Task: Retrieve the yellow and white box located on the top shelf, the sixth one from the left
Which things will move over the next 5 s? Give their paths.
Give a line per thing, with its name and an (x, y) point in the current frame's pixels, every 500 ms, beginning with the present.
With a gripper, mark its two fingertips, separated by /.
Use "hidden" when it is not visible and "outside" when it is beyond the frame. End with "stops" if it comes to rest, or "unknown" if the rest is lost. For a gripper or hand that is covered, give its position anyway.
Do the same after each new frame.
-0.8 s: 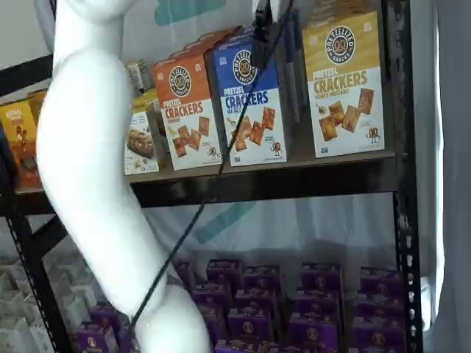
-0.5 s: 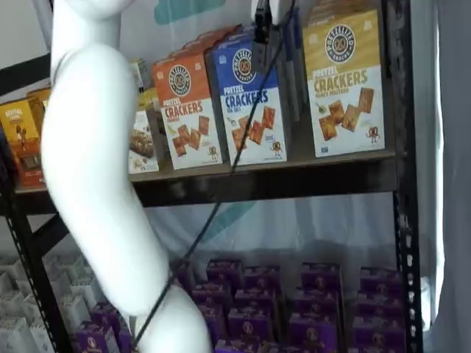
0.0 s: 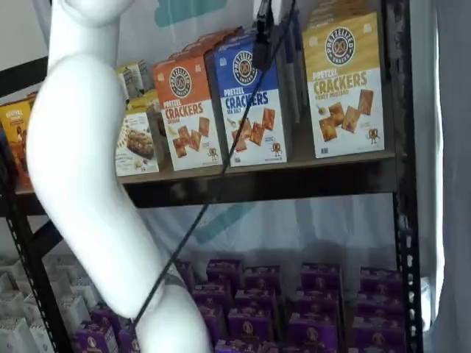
robot gripper: (260, 68)/(269, 59) (275, 50)/(287, 47) (303, 44)/(299, 40) (317, 43)/(316, 38) (322, 44)/(326, 40) (322, 48)/(326, 43) (321, 52)/(326, 46) (322, 54)/(327, 48) (322, 57)/(326, 50) (320, 55)/(325, 49) (315, 53)/(319, 48)

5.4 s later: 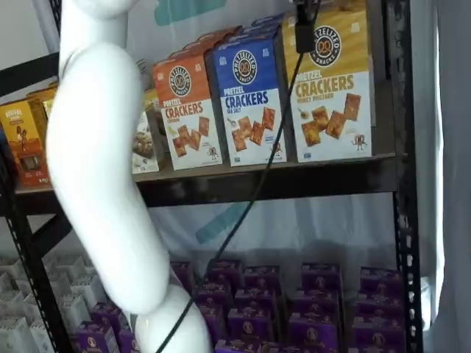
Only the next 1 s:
yellow and white cracker box: (327, 87) (311, 109) (283, 130)
robot gripper: (305, 52)/(311, 47) (286, 73)/(293, 66) (259, 94)/(267, 85)

